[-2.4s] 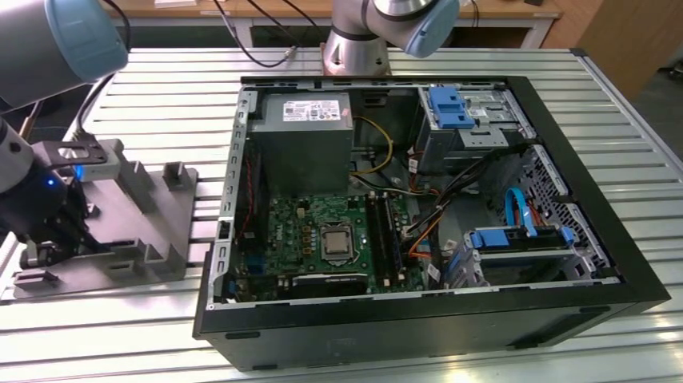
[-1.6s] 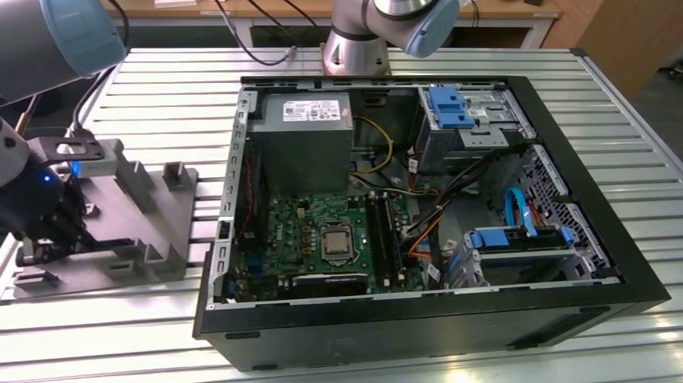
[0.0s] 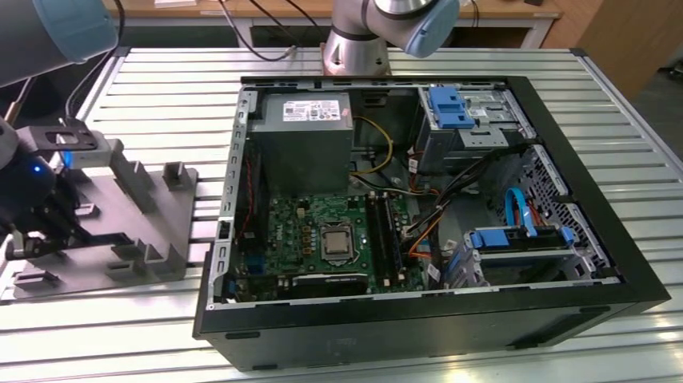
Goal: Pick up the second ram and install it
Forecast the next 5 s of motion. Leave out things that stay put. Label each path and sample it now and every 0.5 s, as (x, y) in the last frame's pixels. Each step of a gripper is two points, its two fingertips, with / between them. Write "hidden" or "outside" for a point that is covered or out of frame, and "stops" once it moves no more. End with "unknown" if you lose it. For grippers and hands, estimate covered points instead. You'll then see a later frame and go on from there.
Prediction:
RAM stick: (75, 243) (73, 242) (70, 239) (69, 238) (67, 236) (65, 235) (64, 233) (62, 231) (59, 228) (56, 226) (54, 223)
gripper: (89, 254)/(88, 257) (87, 252)/(86, 255) (85, 251)/(84, 253) (83, 249)/(82, 252) (81, 248)/(80, 250) (79, 246)/(78, 249) (77, 245)/(76, 247) (75, 243)/(74, 245) (72, 241)/(71, 243) (69, 238)/(68, 241) (66, 236)/(65, 238)

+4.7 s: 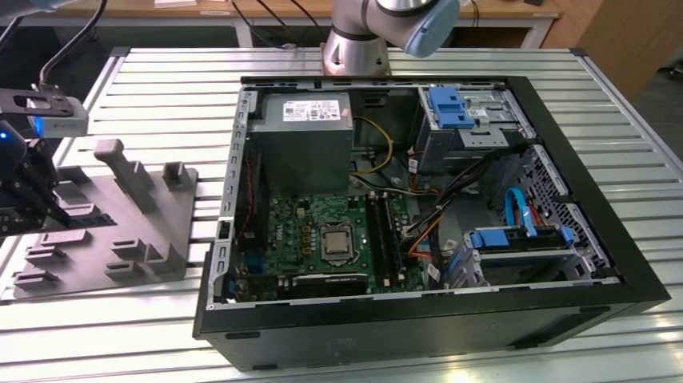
RAM stick: (56, 224) (53, 222) (49, 219) (46, 217) (45, 215) (44, 214) (41, 212) (38, 209) (34, 204) (31, 201) (28, 197)
gripper: (68, 237)/(67, 240) (64, 234)/(63, 237) (61, 232)/(60, 234) (57, 229)/(57, 232) (56, 227)/(55, 230) (54, 226)/(53, 229) (52, 225)/(51, 228) (49, 222)/(48, 225) (45, 219)/(44, 221) (40, 215)/(39, 218) (36, 212)/(35, 215)

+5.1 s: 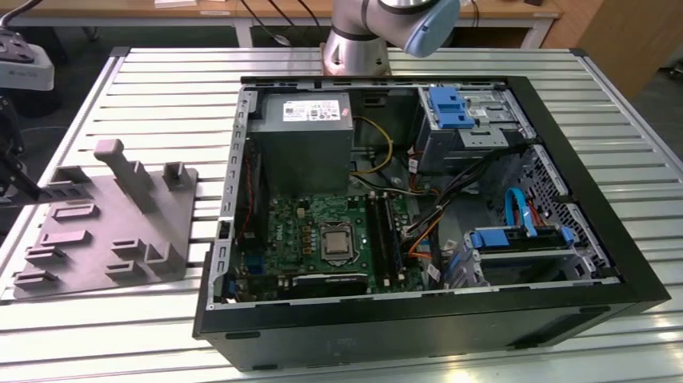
RAM stick: (28, 197) (25, 194) (23, 193) (22, 191) (20, 189) (18, 187) (16, 184) (14, 181) (10, 178) (3, 174) (0, 168)
gripper: (36, 211)/(35, 214) (33, 209)/(32, 212) (31, 207)/(30, 210) (29, 206)/(28, 209) (27, 204)/(26, 207) (25, 202)/(23, 205) (21, 200)/(20, 202) (18, 197)/(17, 200) (14, 193)/(13, 196) (8, 189)/(7, 192) (2, 184)/(1, 187)

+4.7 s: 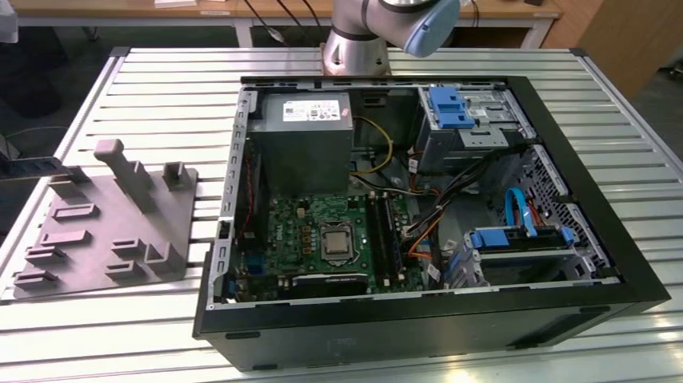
RAM stick: (0, 172) (0, 166) (0, 160) (0, 154) (0, 152) (0, 152) (0, 151) (8, 150) (18, 150) (37, 149) (54, 148)
gripper: (6, 187)/(5, 190) outside outside outside outside outside outside (8, 166)/(6, 170) (29, 165)/(28, 168) (47, 164)/(46, 167) (68, 162)/(66, 165)

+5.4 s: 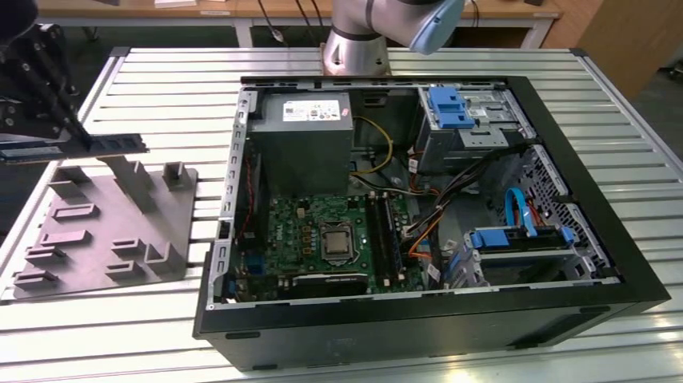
RAM stick: (67, 148) (85, 148) (101, 147) (115, 147) (129, 146) (143, 146) (156, 146) (170, 145) (185, 144) (200, 144) (216, 144)
gripper: (82, 161)/(81, 164) (98, 160)/(97, 163) (114, 159)/(113, 162) (129, 158)/(128, 161) (142, 157)/(141, 160) (154, 157)/(154, 159) (168, 156)/(167, 159) (181, 155)/(181, 158) (195, 154)/(195, 157) (210, 153)/(209, 156) (225, 152)/(225, 155)

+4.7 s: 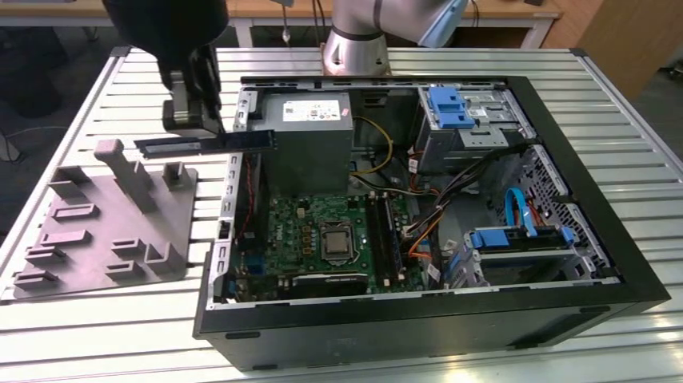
RAM stick: (206, 144) (221, 143) (236, 143) (250, 143) (262, 142) (273, 142) (285, 141) (295, 141) (305, 141) (316, 140) (328, 140)
gripper: (216, 152)/(216, 155) (231, 152)/(231, 154) (246, 150)/(246, 153) (259, 150)/(259, 153) (271, 149)/(271, 152) (282, 148)/(282, 151) (294, 147)/(295, 150) (305, 147)/(305, 150) (315, 146)/(315, 149) (325, 145)/(326, 148) (337, 145)/(337, 148)

